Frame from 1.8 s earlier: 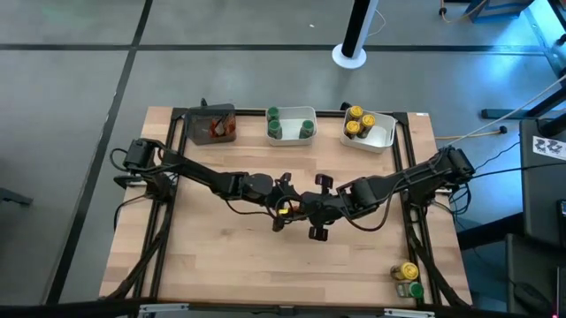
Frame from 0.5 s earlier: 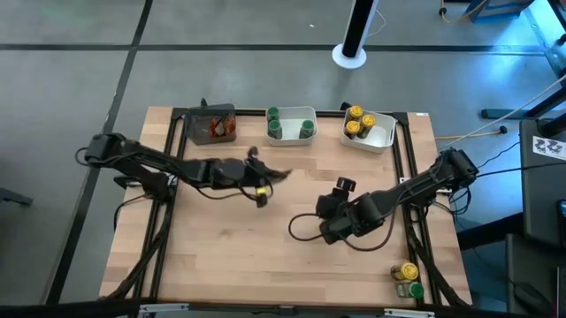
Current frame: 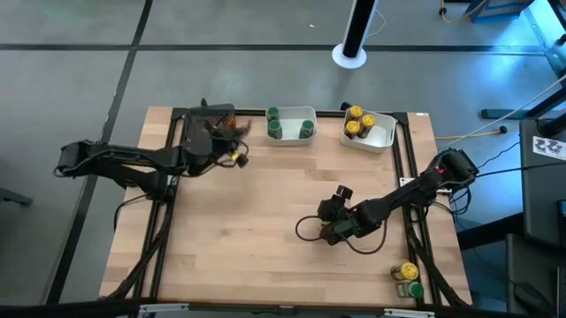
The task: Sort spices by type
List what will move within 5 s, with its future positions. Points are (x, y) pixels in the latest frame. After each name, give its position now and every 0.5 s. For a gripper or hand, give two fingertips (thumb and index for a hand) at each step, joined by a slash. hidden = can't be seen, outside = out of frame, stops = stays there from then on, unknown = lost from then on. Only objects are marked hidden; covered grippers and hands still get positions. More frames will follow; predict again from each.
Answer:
red-orange spice bottle: (242, 129) hidden hidden hidden hidden hidden hidden hidden (209, 127) stops
robot's left gripper: (249, 129)/(249, 129) (216, 98)/(216, 98) (207, 101)/(207, 101) (205, 108)/(205, 108) (209, 114)/(209, 114) (208, 116)/(212, 117) (211, 110)/(218, 113) (238, 129)/(243, 135) (261, 166)/(263, 174) (271, 190)/(272, 199) (272, 197)/(272, 206)
robot's right gripper: (319, 214)/(324, 203) (314, 209)/(319, 199) (315, 210)/(320, 199) (313, 210)/(317, 200) (313, 211)/(317, 200) (313, 211)/(317, 200) (313, 211)/(317, 200) (313, 212)/(317, 201) (322, 229)/(324, 217) (362, 250)/(366, 237) (403, 269)/(412, 260)

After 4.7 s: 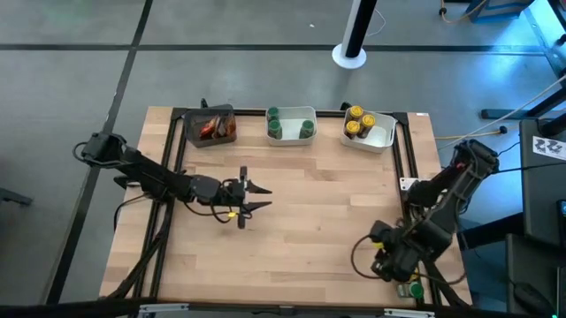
robot's right gripper: (377, 260)/(383, 249) (406, 270)/(416, 262) (402, 276)/(420, 264) (399, 279)/(415, 269) (400, 280)/(411, 272) (382, 263)/(392, 253) (379, 204)/(389, 195) (375, 164)/(386, 156) (371, 141)/(383, 134) (364, 138)/(375, 132) (362, 140)/(372, 133)

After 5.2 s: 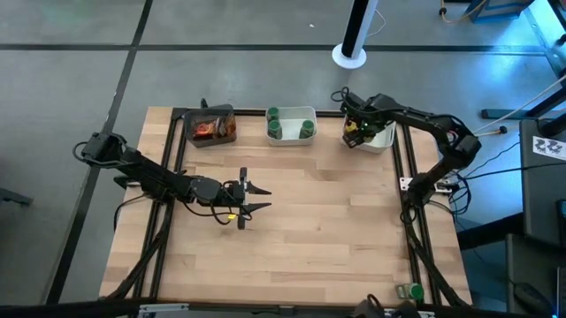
robot's right gripper: (360, 140)/(370, 134) (358, 139)/(369, 132) (358, 140)/(372, 130) (358, 142)/(373, 130) (355, 185)/(367, 169) (369, 234)/(378, 214) (385, 264)/(389, 242) (394, 284)/(399, 261) (411, 302)/(411, 278) (418, 304)/(415, 280) (413, 297)/(411, 283)

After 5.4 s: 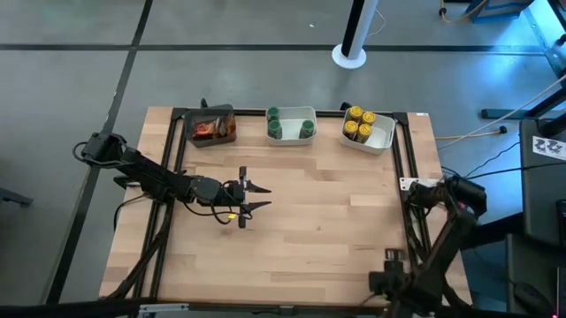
robot's left gripper: (272, 193)/(272, 202) (272, 193)/(272, 201) (276, 201)/(276, 201) (289, 207)/(289, 207) (290, 209)/(290, 209) (289, 206)/(289, 207) (273, 201)/(273, 201) stops
robot's right gripper: (389, 287)/(389, 273) (355, 248)/(357, 235) (325, 229)/(327, 216) (308, 218)/(309, 206) (299, 214)/(301, 202) (290, 204)/(292, 192) (290, 162)/(294, 150) (288, 128)/(294, 118) (287, 129)/(292, 120) (285, 134)/(290, 125) (285, 137)/(290, 128)

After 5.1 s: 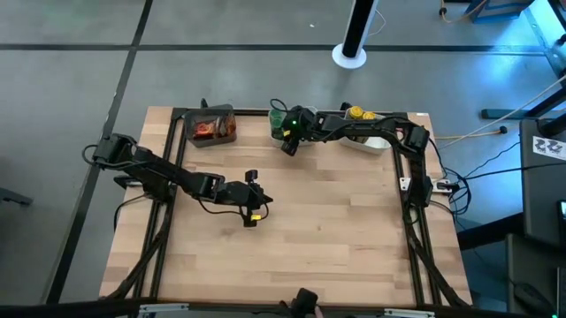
robot's left gripper: (273, 200)/(273, 200) (273, 200)/(273, 200) (274, 200)/(274, 201) (276, 204)/(275, 204) (259, 193)/(259, 193) (243, 186)/(243, 186) (236, 180)/(236, 180) (236, 174)/(236, 174) (229, 172)/(229, 172) (224, 168)/(224, 169) (224, 168)/(224, 169)
robot's right gripper: (285, 137)/(290, 128) (285, 137)/(291, 125) (292, 137)/(298, 123) (306, 166)/(308, 151) (323, 179)/(324, 175) (337, 184)/(337, 184) (347, 187)/(347, 187) (351, 187)/(351, 187) stops

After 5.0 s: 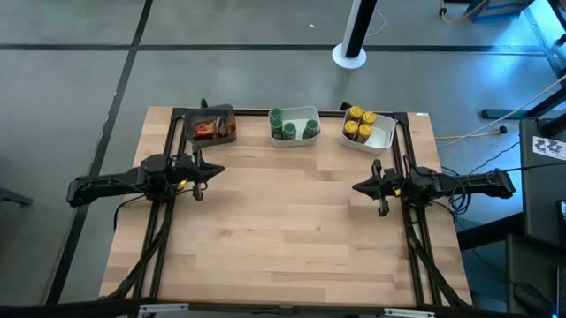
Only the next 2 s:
human hand: outside outside (546, 316)/(542, 309) (534, 314)/(532, 301) (527, 313)/(525, 296)

